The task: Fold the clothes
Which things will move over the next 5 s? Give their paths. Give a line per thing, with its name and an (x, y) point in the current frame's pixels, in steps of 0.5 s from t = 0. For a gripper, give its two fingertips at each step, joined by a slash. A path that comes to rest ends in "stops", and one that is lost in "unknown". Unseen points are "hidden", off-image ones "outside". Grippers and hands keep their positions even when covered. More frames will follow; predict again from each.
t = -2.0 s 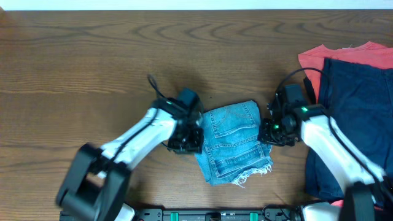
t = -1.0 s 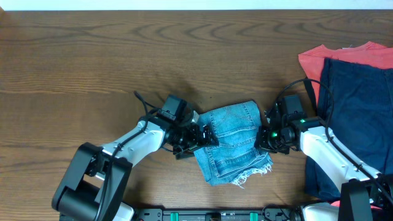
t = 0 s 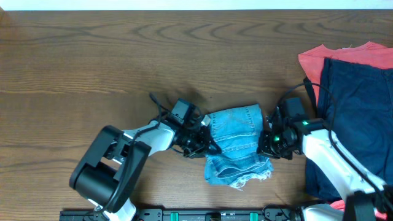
folded blue denim shorts: (237, 145) (191, 125) (139, 97) (98, 74) stops
robot's left gripper: (218, 153)/(219, 153) (172, 86)/(173, 86) (107, 84)/(108, 82) (91, 113)/(98, 91) (61, 82)/(61, 81) (104, 87)/(104, 86) (109, 99)/(114, 96) (119, 90)/(139, 93) (80, 133)/(123, 135) (77, 136)/(121, 137) (77, 136)/(121, 137)
robot's right gripper: (258, 151)/(258, 151) (263, 131)/(263, 131) (263, 130)/(263, 130) (263, 130)/(263, 130) (263, 129)/(263, 129) (265, 129)/(265, 129) (265, 129)/(265, 129) (285, 113)/(286, 113) (284, 133)/(319, 130) (283, 140)/(317, 137) (286, 131)/(323, 123)

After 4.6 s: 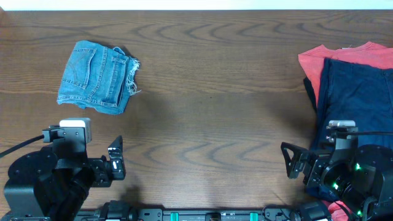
robot's left gripper: (77, 136)/(121, 137) (77, 136)/(121, 137) (77, 136)/(120, 137) (77, 136)/(120, 137) (77, 136)/(120, 137) (77, 136)/(120, 137) (79, 126)/(123, 128) (103, 116)/(141, 121) (110, 125)/(144, 128) stops
robot's right gripper: (283, 143)/(317, 141) (286, 124)/(325, 113) (281, 130)/(315, 121) (271, 131)/(304, 120) stops

